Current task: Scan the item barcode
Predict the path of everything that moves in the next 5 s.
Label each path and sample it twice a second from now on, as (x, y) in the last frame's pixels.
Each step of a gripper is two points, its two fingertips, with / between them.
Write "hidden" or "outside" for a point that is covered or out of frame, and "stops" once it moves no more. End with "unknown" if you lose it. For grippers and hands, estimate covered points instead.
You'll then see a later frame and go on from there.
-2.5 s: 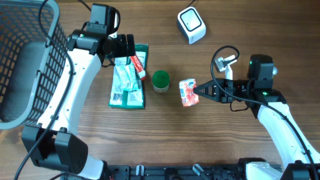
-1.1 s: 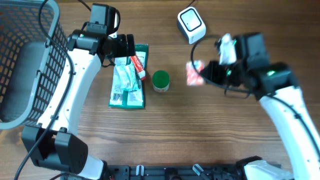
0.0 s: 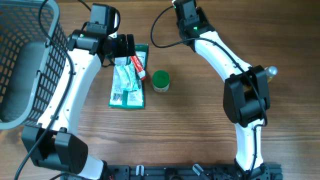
pink tissue packet: hidden hidden hidden (212, 86) (221, 89) (221, 89) hidden (225, 87) hidden hidden (225, 87)
robot's right gripper: (195, 16)/(195, 16) (197, 16)/(197, 16) (216, 52)/(216, 52) (217, 85)/(217, 85) (207, 80)/(219, 80) (191, 85)/(198, 87) (206, 93)/(212, 94) (194, 84)/(201, 85) (154, 57)/(178, 57) (149, 72)/(173, 69) (154, 78)/(172, 76)

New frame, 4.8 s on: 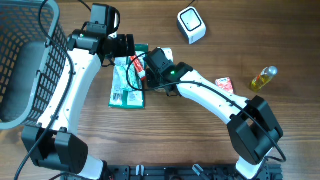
green-lidded jar: (161, 81) (166, 81) (175, 82) (175, 82) (175, 82) (175, 82) (176, 83) (177, 87) (175, 91) stops
robot's right gripper: (152, 76)/(172, 74) (157, 81)/(175, 79) (164, 74)/(188, 71) (167, 71)/(188, 79) (171, 76)/(185, 82) (169, 72)/(188, 80) (169, 76)/(186, 83) (167, 86)/(183, 84) (165, 84)/(188, 77) (166, 82)/(188, 88) (169, 87)/(185, 93)

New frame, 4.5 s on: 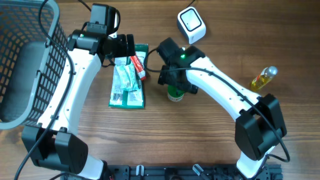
robot's right gripper: (166, 82)/(188, 88) (169, 87)/(185, 93) (172, 89)/(189, 85) (172, 80)/(196, 81) (170, 84)/(192, 83) (168, 86)/(190, 84) (170, 87)/(191, 86) (170, 87)/(190, 85) (171, 87)/(191, 85) stops

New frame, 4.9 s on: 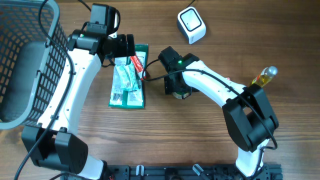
green-lidded jar: (181, 88) (181, 88) (181, 88) (182, 89) (178, 91) (179, 97) (178, 98) (179, 95) (186, 82) (194, 71) (194, 43)
robot's right gripper: (172, 89)/(191, 87) (172, 89)/(191, 87) (172, 90)/(191, 88) (175, 90)/(191, 89) (167, 87)/(179, 94) (167, 91)/(180, 104) (167, 92)/(178, 105) (166, 92)/(178, 105) (179, 76)/(193, 84) (189, 65)/(204, 71) (194, 6)/(210, 8)

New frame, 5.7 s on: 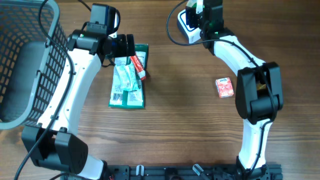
green-lidded jar: (193, 7) (192, 6) hidden (210, 92) (213, 93) (215, 93) (220, 94) stops
robot's left gripper: (105, 49)/(131, 47) (105, 49)/(131, 47) (105, 49)/(131, 47) (105, 49)/(131, 47) (105, 49)/(131, 47) (105, 49)/(131, 47) (105, 49)/(131, 47) (105, 49)/(131, 47) (105, 49)/(131, 47) (105, 49)/(131, 47) (95, 51)/(121, 46)
robot's right gripper: (187, 8)/(202, 5) (191, 7)/(207, 3) (202, 65)/(219, 65) (201, 93)/(216, 95) (204, 93)/(222, 95) (206, 92)/(222, 93) (212, 94)/(229, 95) (208, 82)/(232, 83) (167, 62)/(188, 61) (152, 76)/(172, 76) (153, 77)/(173, 77)

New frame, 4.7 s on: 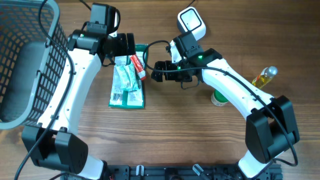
red stick sachet: (136, 64) (136, 64) (136, 64) (136, 64) (136, 64) (137, 64) (137, 64) (137, 64) (142, 64) (137, 81) (132, 93)
robot's left gripper: (106, 48)/(131, 46) (68, 60)/(92, 48) stops
robot's right gripper: (152, 76)/(173, 76) (153, 77)/(173, 77) (154, 77)/(172, 77) (144, 67)/(153, 67) (138, 73)/(145, 72) (139, 72)/(145, 72) (139, 73)/(144, 73) (140, 73)/(144, 73) (147, 68)/(147, 68) (151, 90)/(151, 90) (139, 105)/(139, 105)

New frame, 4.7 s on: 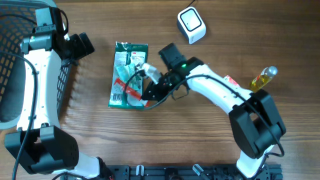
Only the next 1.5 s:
red stick sachet: (132, 92) (133, 94) (134, 97) (134, 99)
robot's right gripper: (142, 98)/(142, 98) (145, 106)/(145, 105) (144, 109)/(153, 100) (146, 112)/(151, 107)

